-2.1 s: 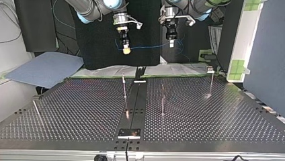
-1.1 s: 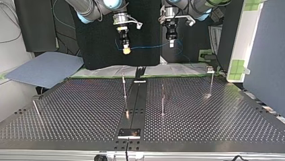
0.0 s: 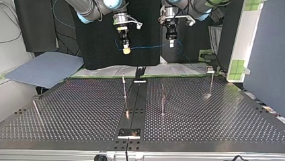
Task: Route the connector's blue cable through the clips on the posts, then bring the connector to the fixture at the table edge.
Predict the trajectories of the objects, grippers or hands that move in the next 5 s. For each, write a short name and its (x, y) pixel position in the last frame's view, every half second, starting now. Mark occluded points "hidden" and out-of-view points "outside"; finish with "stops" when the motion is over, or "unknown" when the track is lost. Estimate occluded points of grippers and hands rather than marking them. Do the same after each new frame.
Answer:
thin blue cable with connector: (162, 45) (162, 45) (162, 45) (162, 45) (162, 45) (162, 45) (162, 45) (162, 44) (162, 42) (162, 39) (160, 41)
robot's right gripper: (127, 51) (127, 51) (127, 51) (127, 51) (127, 51) (127, 51) (127, 51) (127, 51) (127, 50) (127, 44) (129, 48)

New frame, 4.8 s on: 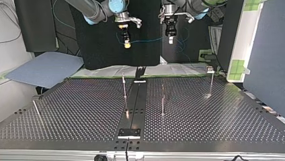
thin blue cable with connector: (162, 39) (158, 43) (157, 52) (157, 59) (156, 66) (156, 73) (157, 80) (158, 84) (158, 85) stops
robot's left gripper: (171, 43) (163, 45) (165, 54) (171, 58) (171, 66) (178, 78) (180, 87) (181, 91) (183, 96) (184, 99) (184, 103)
robot's right gripper: (128, 45) (129, 51) (126, 60) (122, 70) (114, 76) (113, 76) (114, 78) (117, 79) (116, 81) (117, 83) (117, 88)

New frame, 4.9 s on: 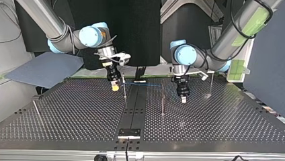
thin blue cable with connector: (159, 86) (157, 90) (156, 93) (156, 93) (157, 93) (157, 92) stops
robot's left gripper: (184, 102) (184, 107) (185, 107) (185, 108) (183, 108) (186, 101) (183, 95) (177, 85) (171, 82) stops
robot's right gripper: (117, 86) (114, 92) (111, 99) (113, 99) (113, 98) stops

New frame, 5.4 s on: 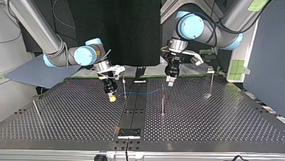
robot's left gripper: (170, 83) (163, 86) (150, 82) (141, 86) (150, 86) (156, 89) (156, 93) (153, 96) (155, 99) stops

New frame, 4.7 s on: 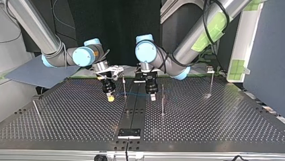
thin blue cable with connector: (154, 94) (154, 91) (153, 88) (152, 82) (151, 76) (151, 73) (150, 73) (149, 73) (148, 74) (148, 75) (147, 76)
robot's left gripper: (153, 99) (154, 98) (153, 91) (149, 83) (142, 77) (140, 73) (138, 73) (135, 71) stops
robot's right gripper: (113, 97) (113, 97) (111, 90) (108, 84) (108, 78) (108, 75) (108, 72) (109, 70) (106, 70) (104, 73) (101, 74)

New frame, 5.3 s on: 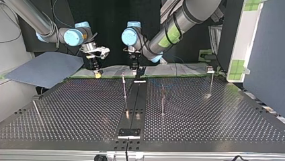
thin blue cable with connector: (147, 76) (146, 78) (145, 79) (145, 81) (145, 83) (145, 85) (146, 86) (145, 88) stops
robot's left gripper: (135, 74) (134, 76) (134, 77) (134, 79) (135, 85) (136, 88) (138, 91) (137, 93) stops
robot's right gripper: (100, 74) (97, 76) (95, 77) (95, 77) (94, 78) (93, 80) (95, 81) (94, 85) (96, 86) (97, 87) (96, 89)

